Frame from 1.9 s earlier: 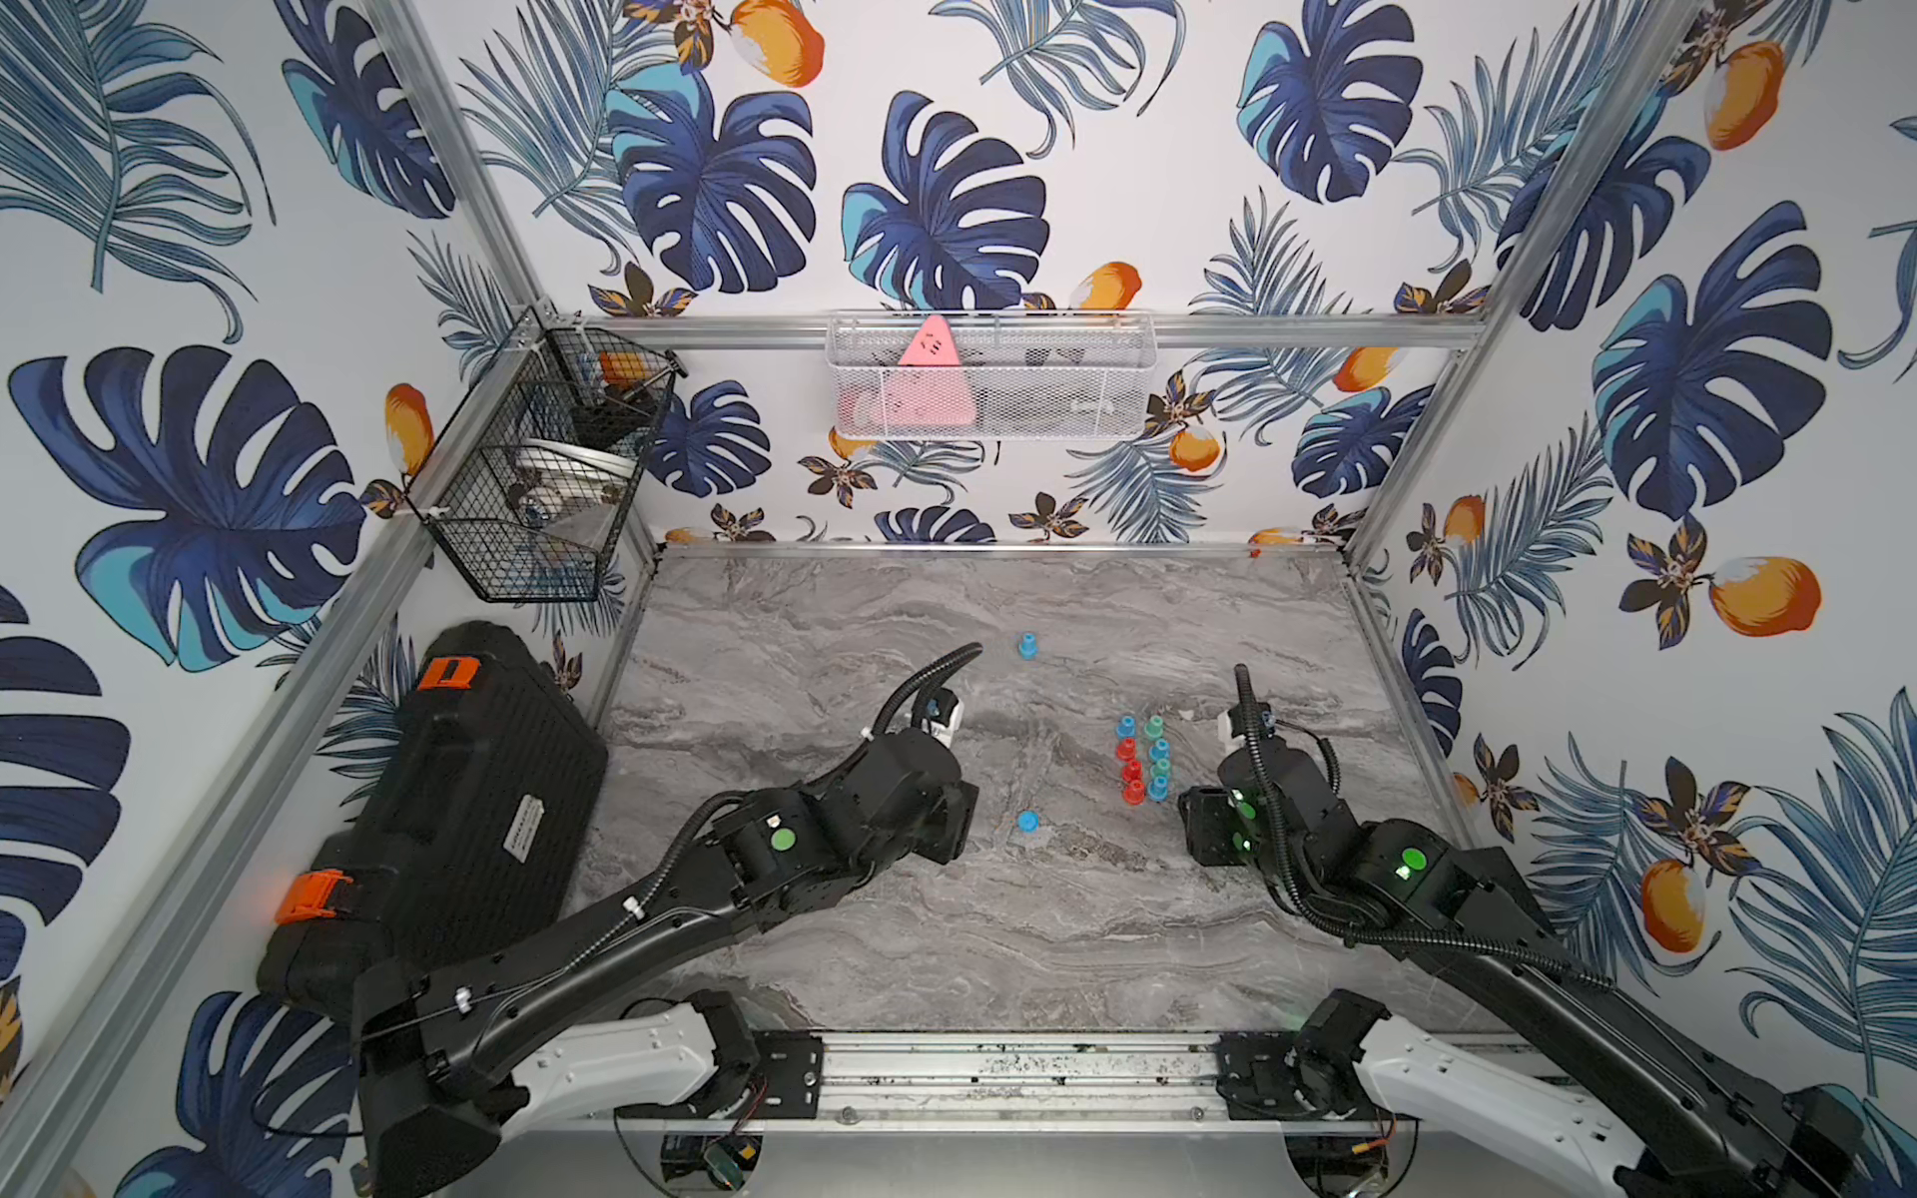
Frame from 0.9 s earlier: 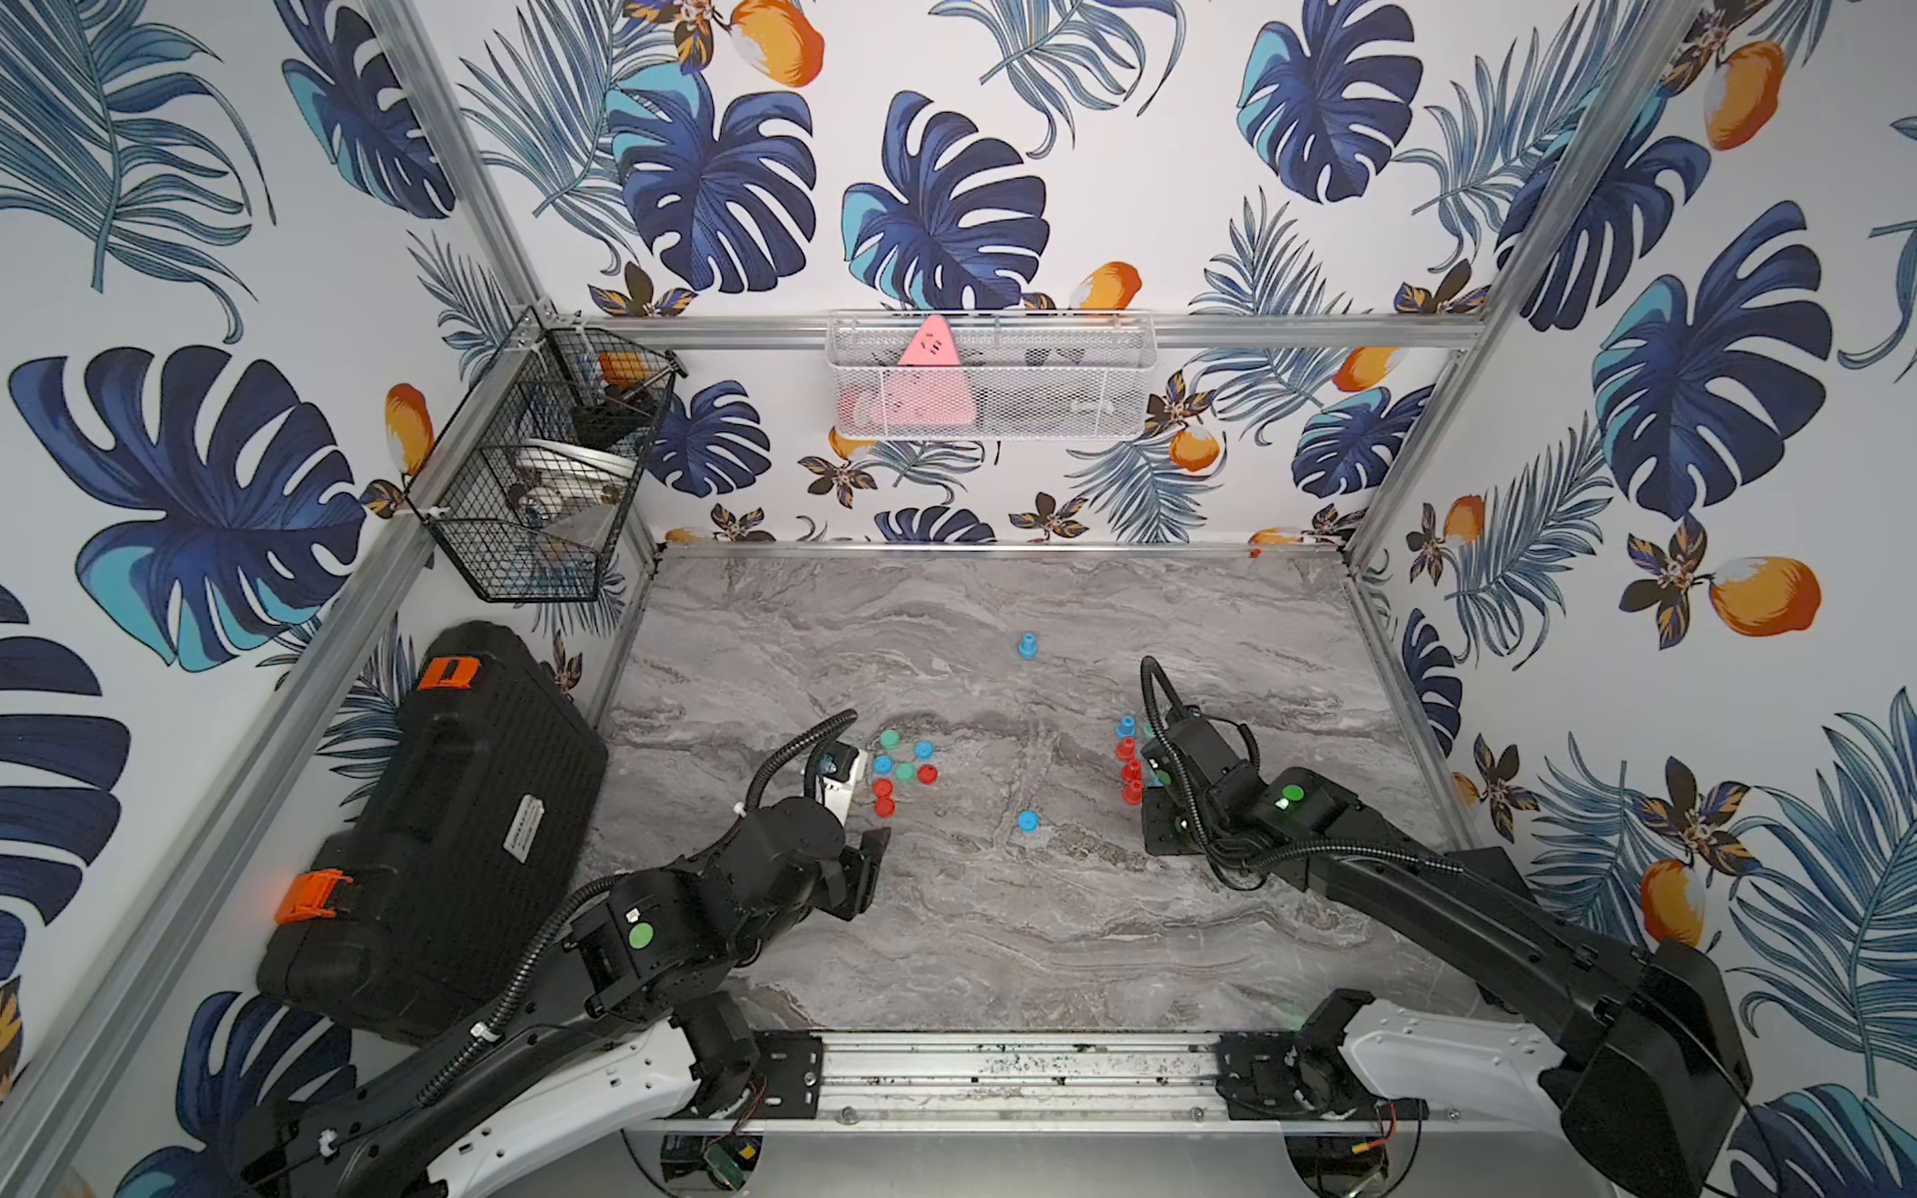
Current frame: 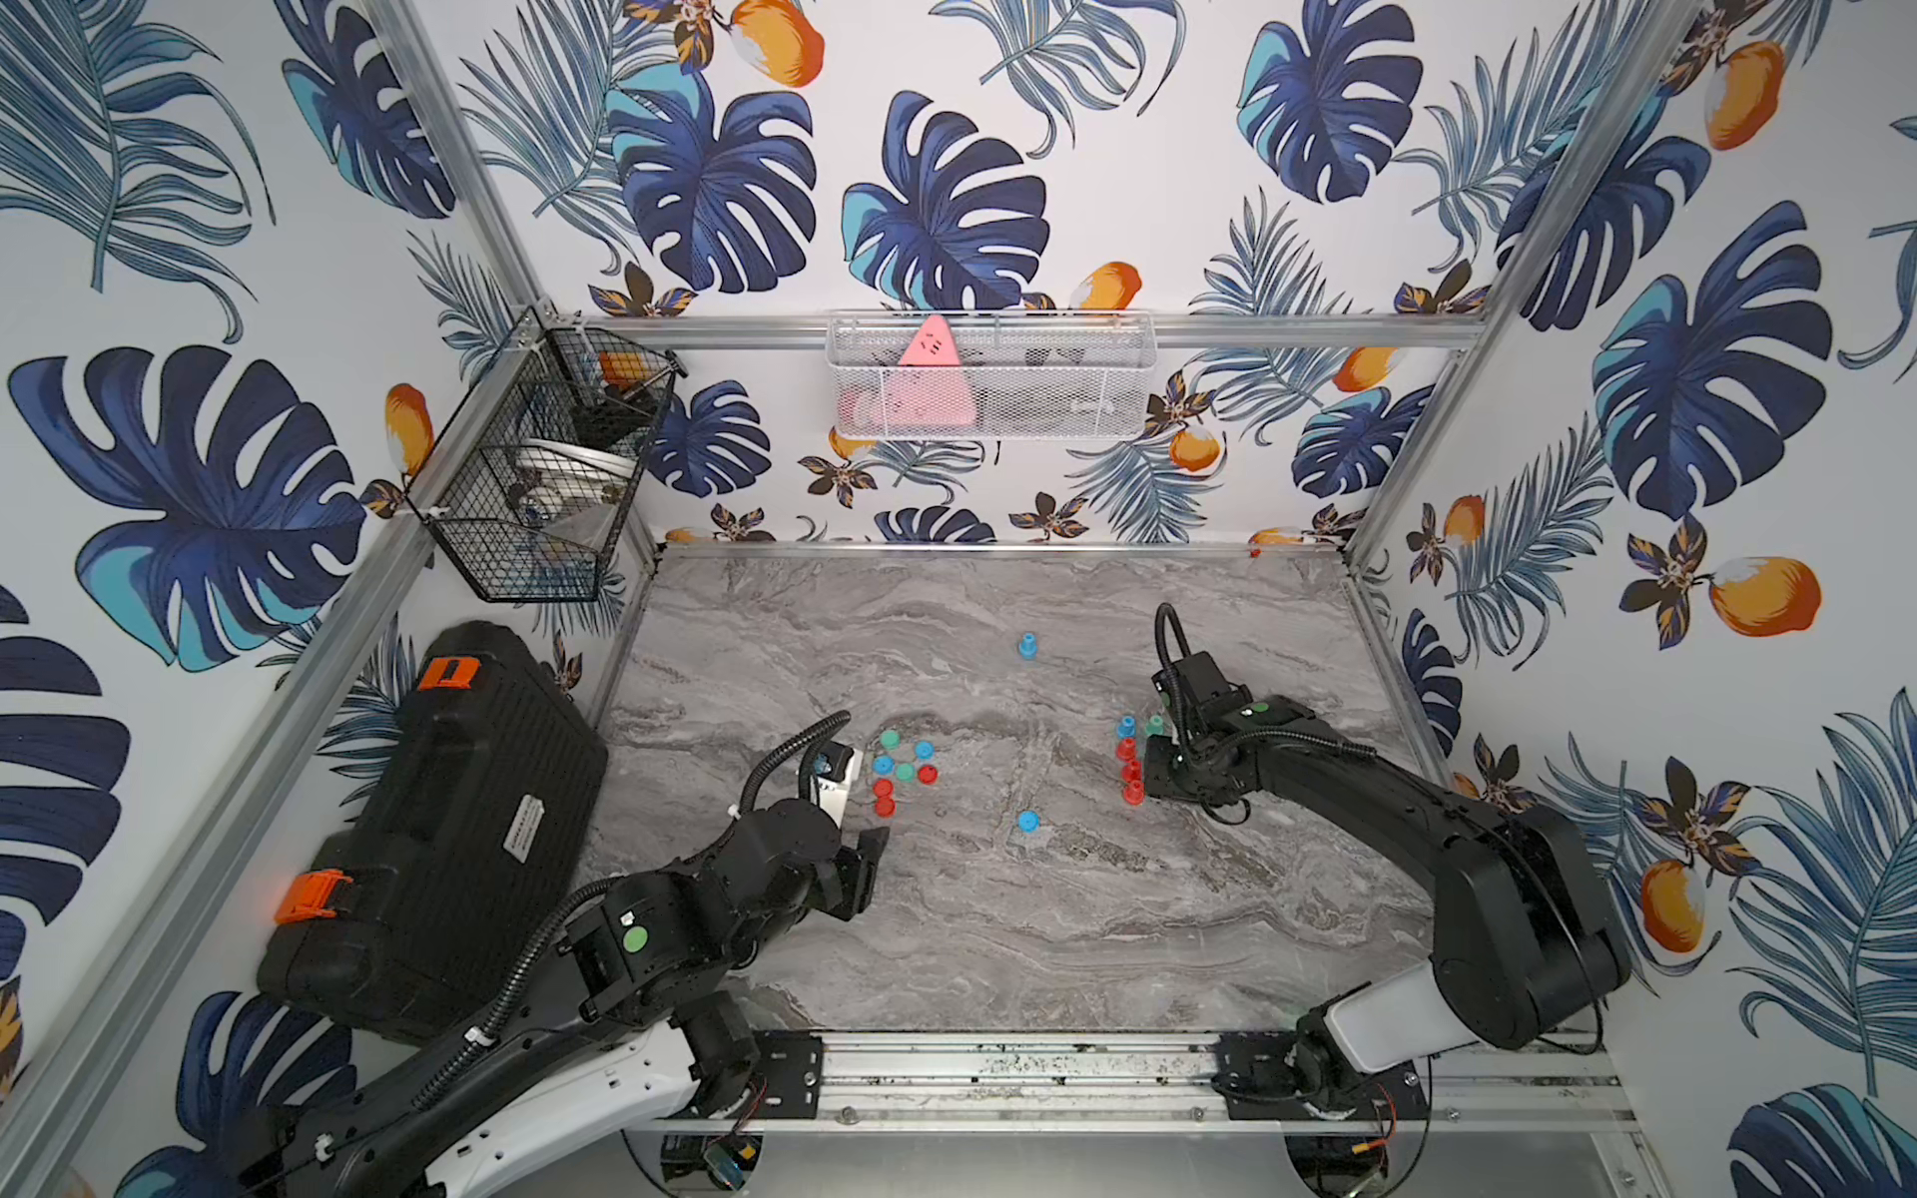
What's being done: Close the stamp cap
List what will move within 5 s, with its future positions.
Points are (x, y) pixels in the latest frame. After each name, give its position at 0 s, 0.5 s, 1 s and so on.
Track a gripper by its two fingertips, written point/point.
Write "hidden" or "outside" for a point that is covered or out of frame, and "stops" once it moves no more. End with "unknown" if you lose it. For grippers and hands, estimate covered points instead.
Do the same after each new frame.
robot's right gripper: (1150, 782)/(1179, 787) (1149, 782)/(1172, 786) (1149, 782)/(1169, 786) (1152, 783)/(1165, 785) (1164, 764)/(1176, 766) (1138, 767)/(1151, 768) (1051, 789)/(1063, 787) (1025, 805)/(1037, 803) stops

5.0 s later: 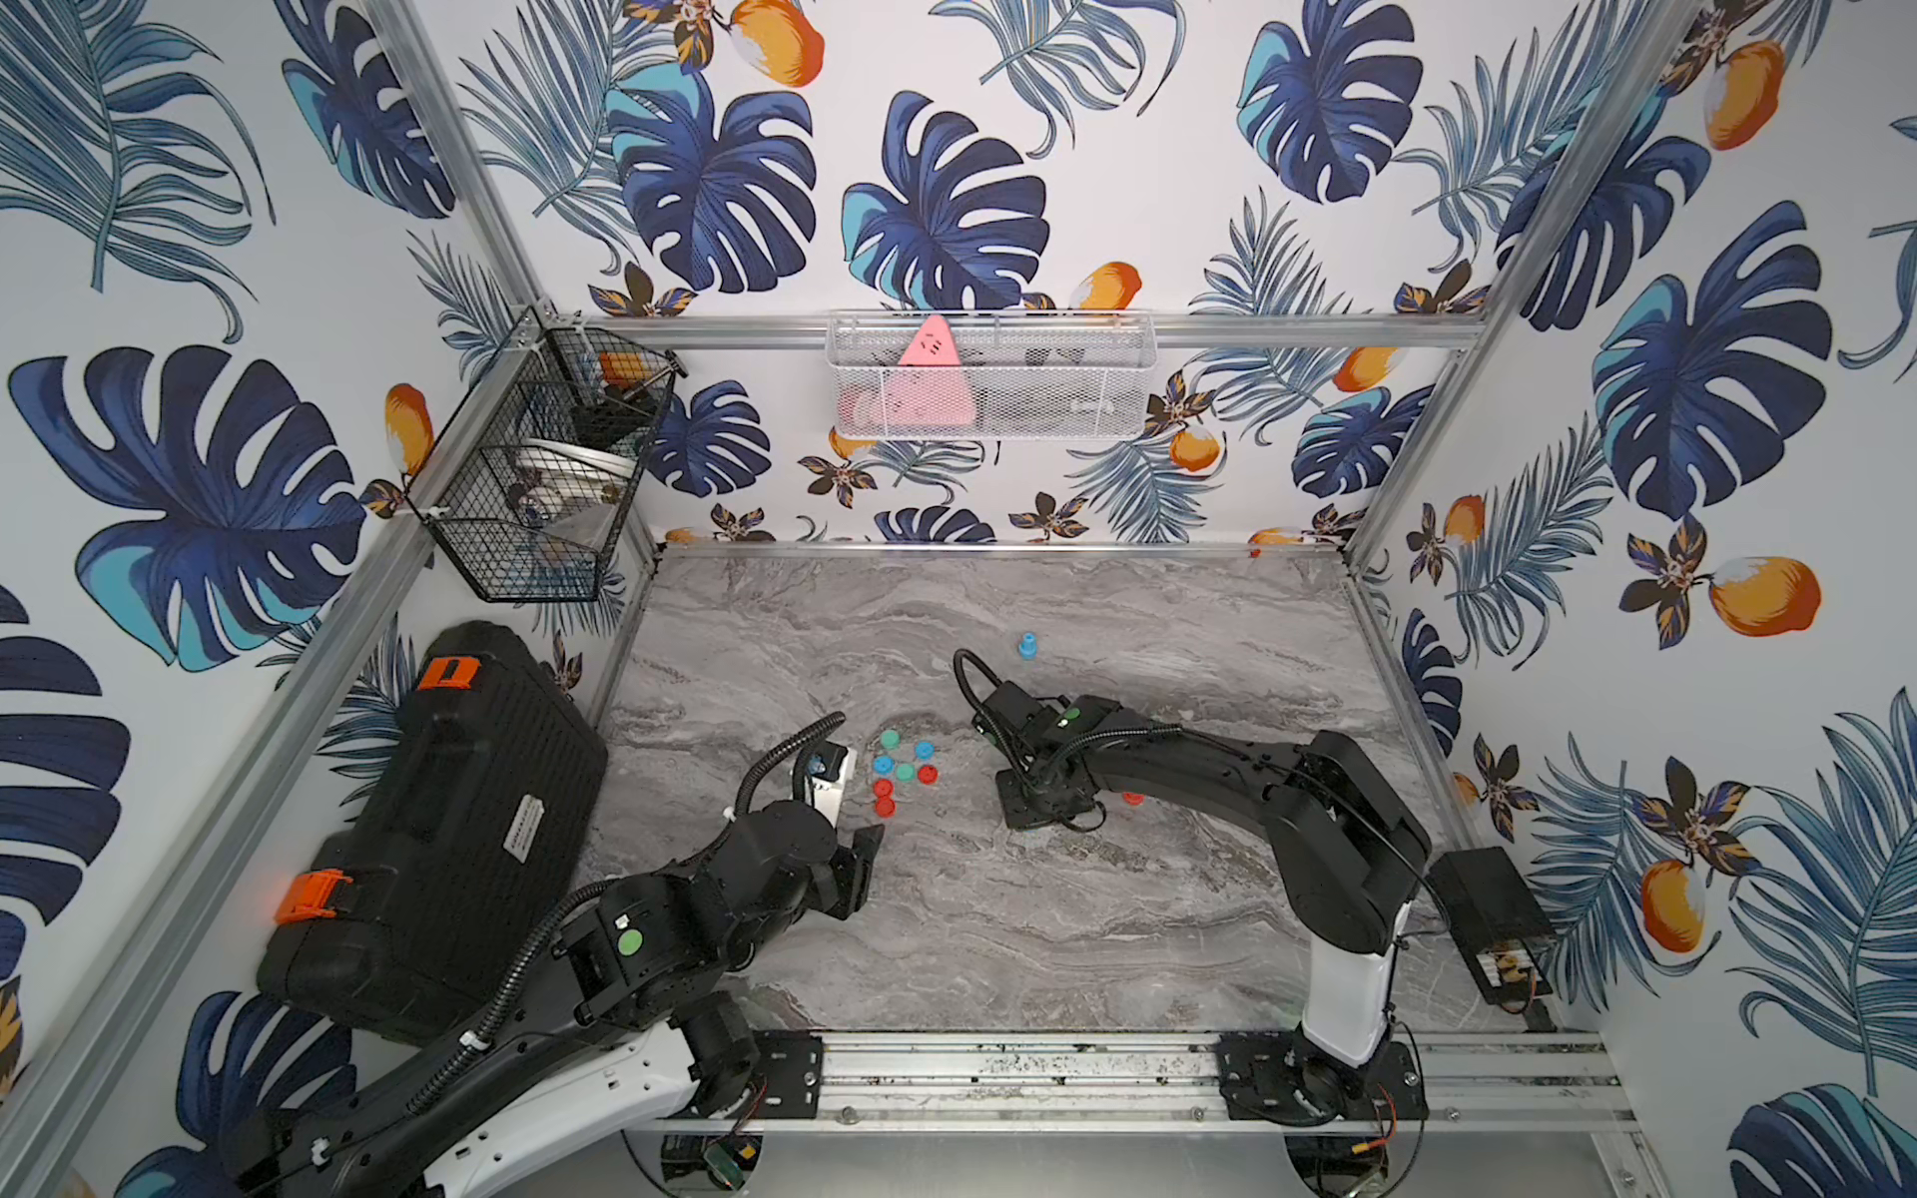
blue stamp body: hidden hidden hidden hidden hidden (1075, 755) (1072, 737) (1066, 719) (1060, 696) (1057, 671) (1057, 658)
robot's right gripper: (1025, 814)/(1037, 812) (1024, 818)/(1036, 815) (1019, 810)/(1031, 807) (1022, 793)/(1034, 791) (1056, 766)/(1068, 766) (1071, 746)/(1082, 746) (1070, 725)/(1082, 725) (1064, 706)/(1075, 706) (1058, 684)/(1069, 683) (1054, 660)/(1064, 660) (1052, 647)/(1062, 647)

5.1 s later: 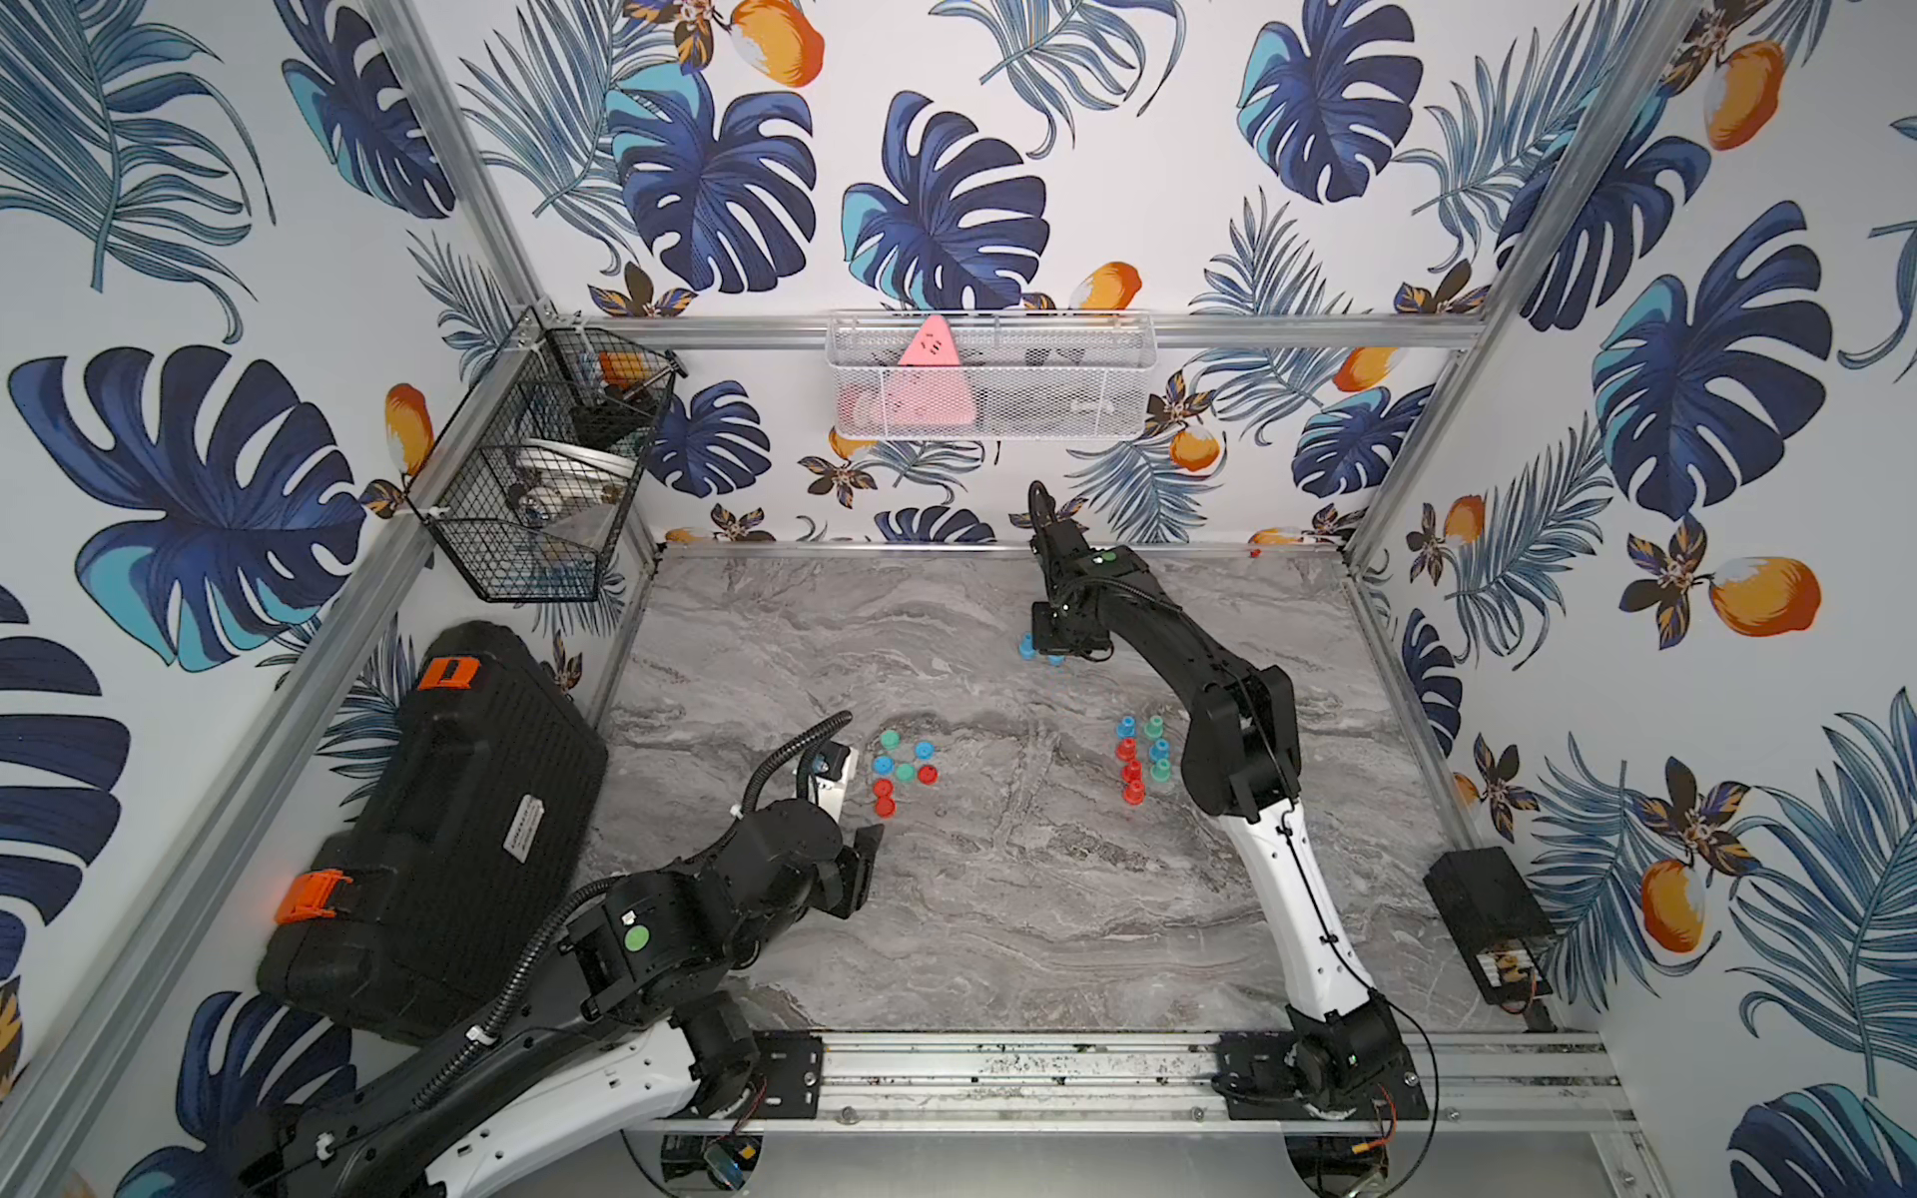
robot's left gripper: (829, 812)/(882, 831) (829, 812)/(882, 831) (829, 811)/(881, 831) (828, 811)/(881, 831) (827, 811)/(880, 830) (826, 810)/(879, 830) (828, 811)/(881, 830) (831, 813)/(884, 832) (832, 815)/(885, 833) (840, 816)/(894, 833) (885, 805)/(934, 812)
robot's right gripper: (1054, 645)/(1065, 645) (1063, 636)/(1074, 637) (1055, 639)/(1066, 639) (1055, 639)/(1065, 639) (1051, 641)/(1069, 641) (1059, 630)/(1078, 630) (1118, 667)/(1143, 667) (1204, 778)/(1233, 780) (1206, 803)/(1238, 806) stops

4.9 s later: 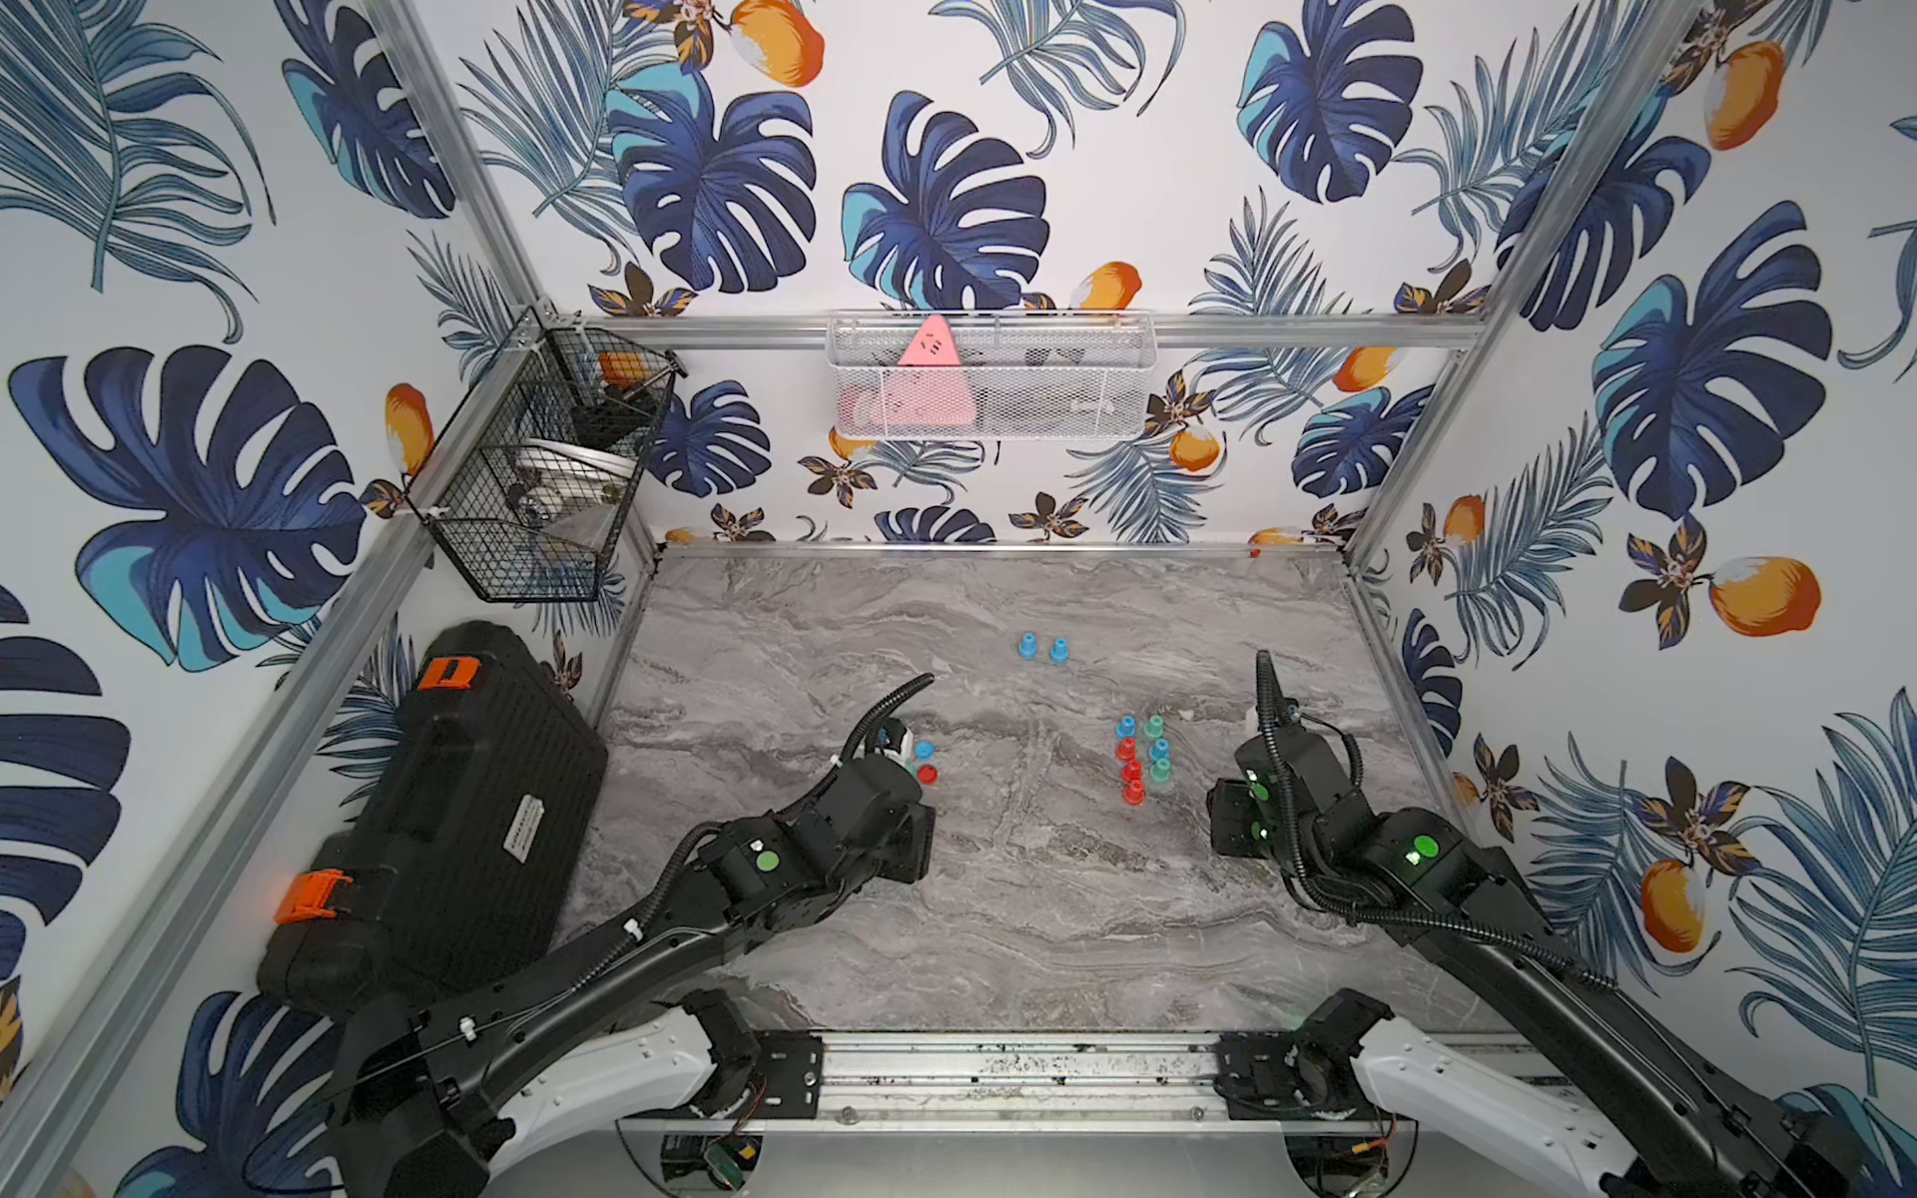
robot's left gripper: (882, 809)/(933, 820) (884, 804)/(928, 801) (884, 807)/(927, 801) (882, 805)/(924, 798) (882, 804)/(924, 798) (882, 802)/(924, 795) (881, 801)/(922, 793) (882, 804)/(923, 797) (890, 804)/(930, 798) (928, 810)/(968, 809) (973, 815)/(1013, 818)

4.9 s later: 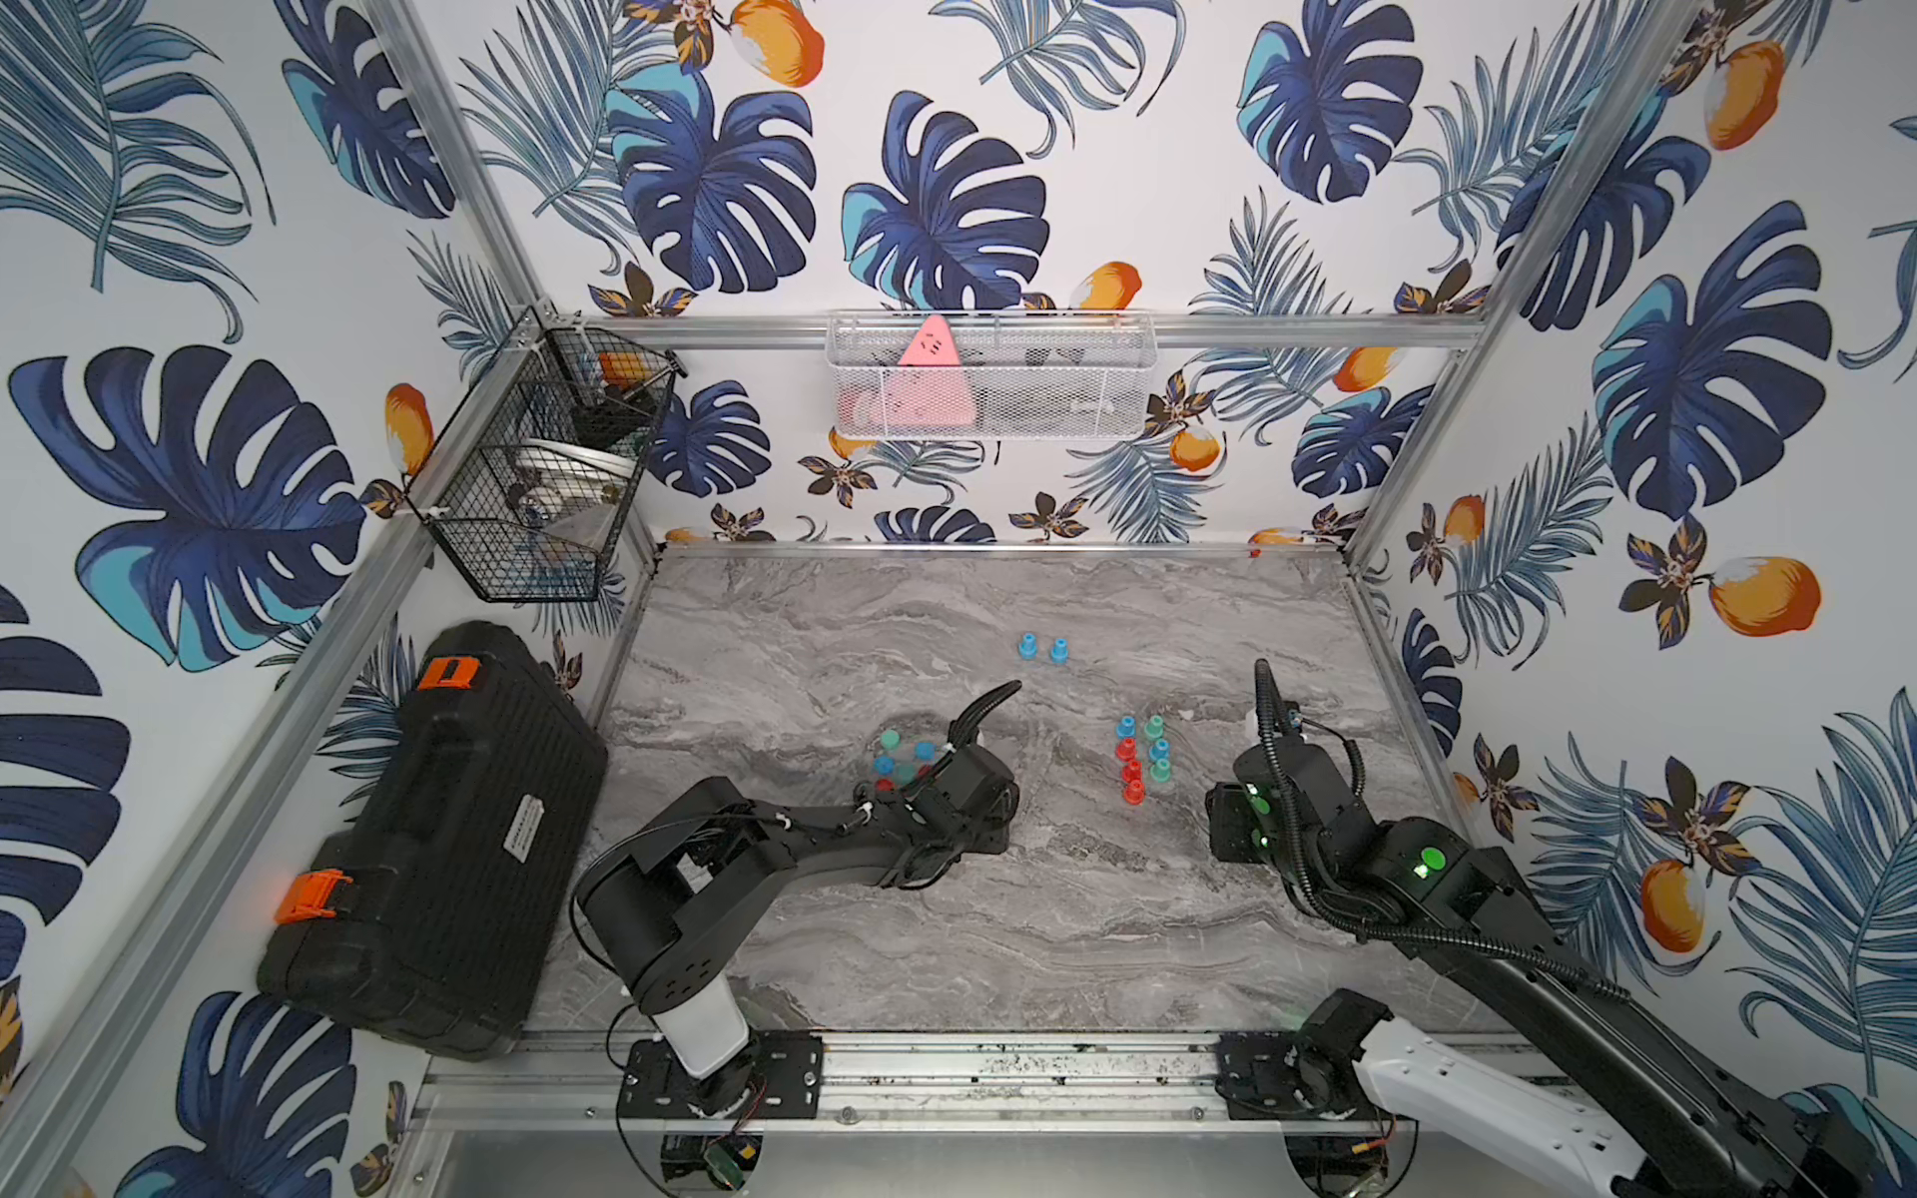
robot's left gripper: (965, 814)/(1005, 816) (1003, 819)/(1044, 825) (1016, 818)/(1058, 826) (1016, 793)/(1060, 803) (931, 786)/(980, 801) (807, 819)/(863, 835) stops
robot's right gripper: (1208, 799)/(1247, 802) (1208, 799)/(1247, 801) (1208, 799)/(1247, 801) (1208, 798)/(1247, 801) (1208, 798)/(1247, 801) (1198, 801)/(1242, 804) (1138, 796)/(1178, 796) (1120, 790)/(1148, 791) stops

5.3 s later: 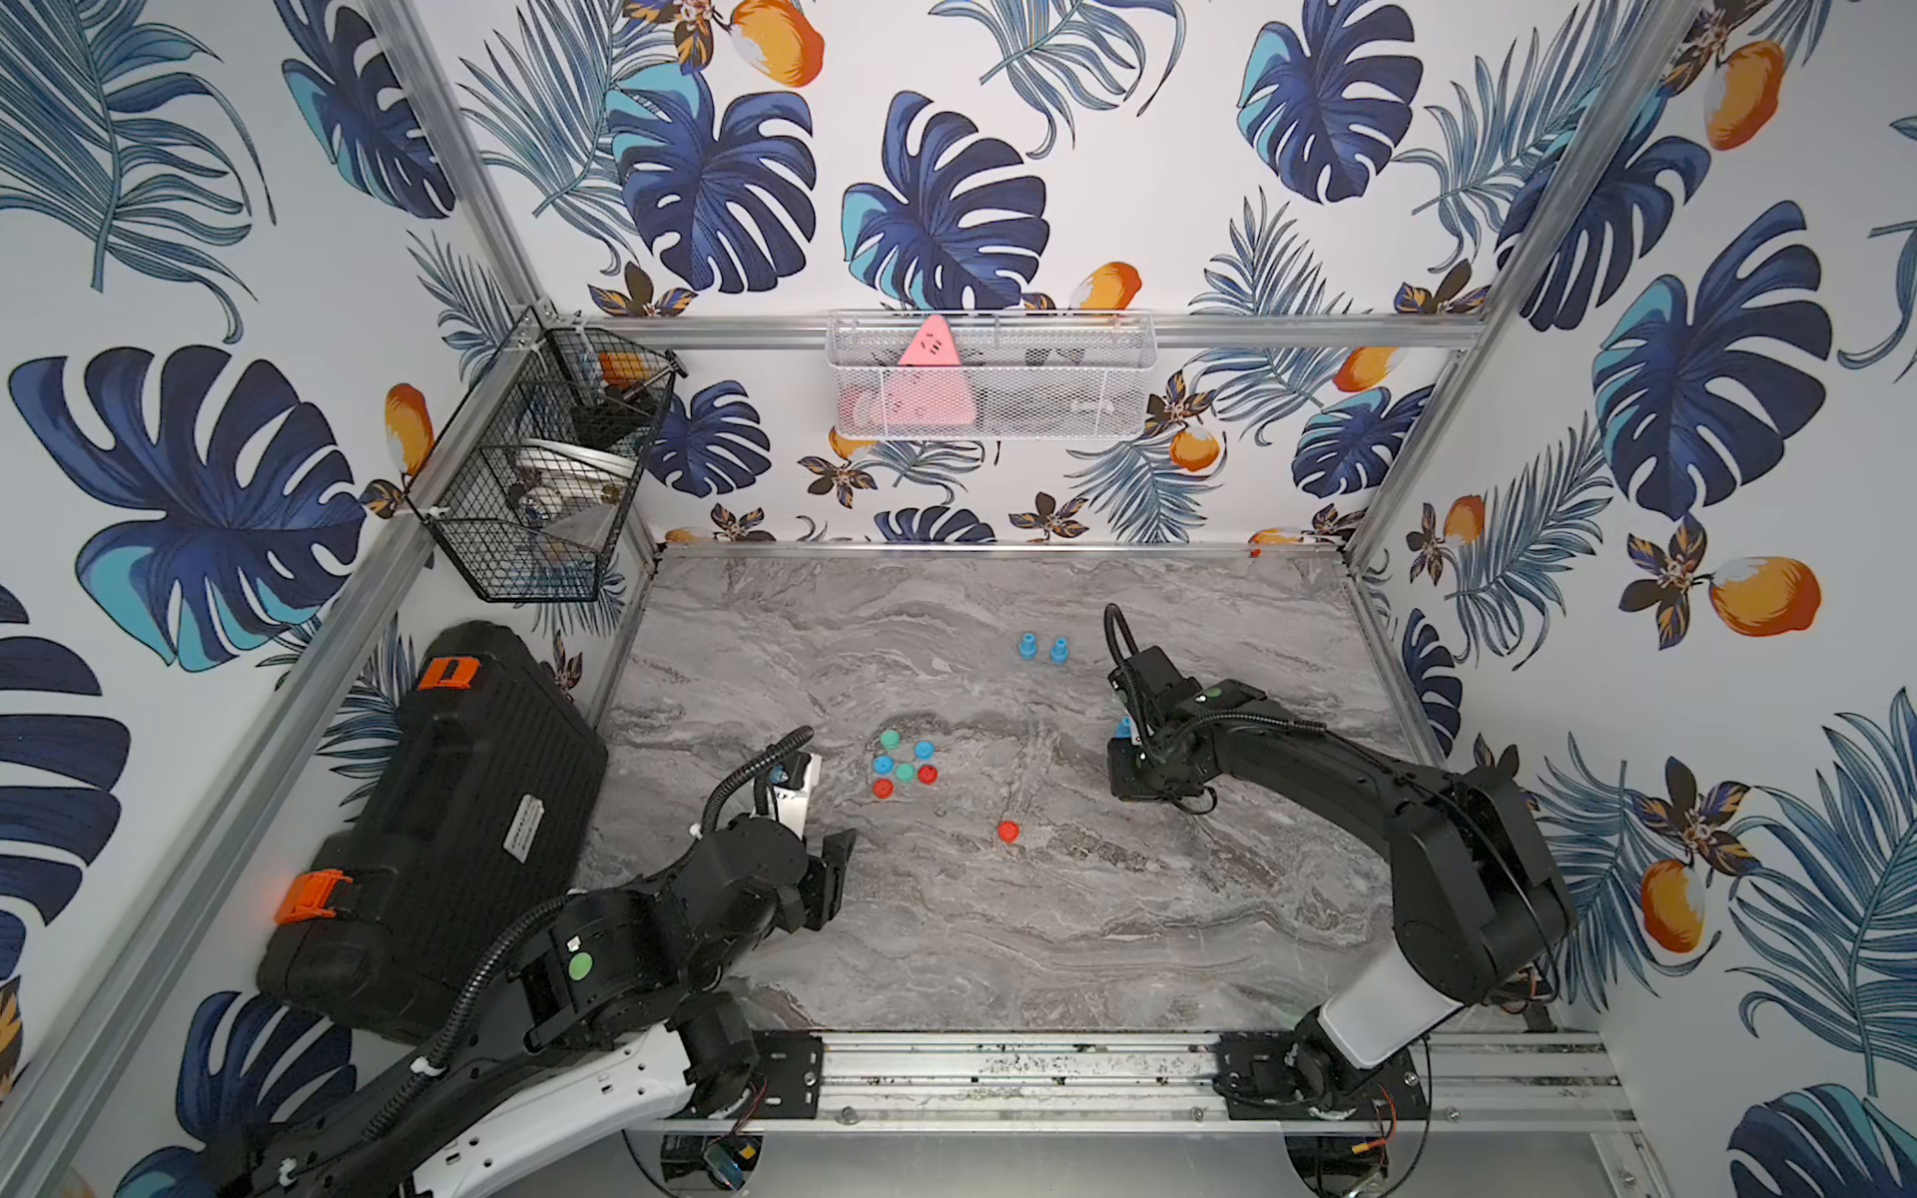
red stamp body: (1006, 833) (1006, 833) hidden hidden hidden hidden hidden hidden hidden hidden (1066, 746)
robot's right gripper: (1123, 789)/(1137, 789) (1053, 795)/(1067, 793) (1009, 811)/(1023, 807) (1002, 825)/(1014, 821) (1007, 829)/(1019, 825) (1006, 828)/(1018, 824) (1005, 830)/(1017, 826) (1006, 832)/(1018, 828) (1021, 803)/(1033, 800) (1057, 761)/(1069, 760) (1065, 726)/(1077, 725)

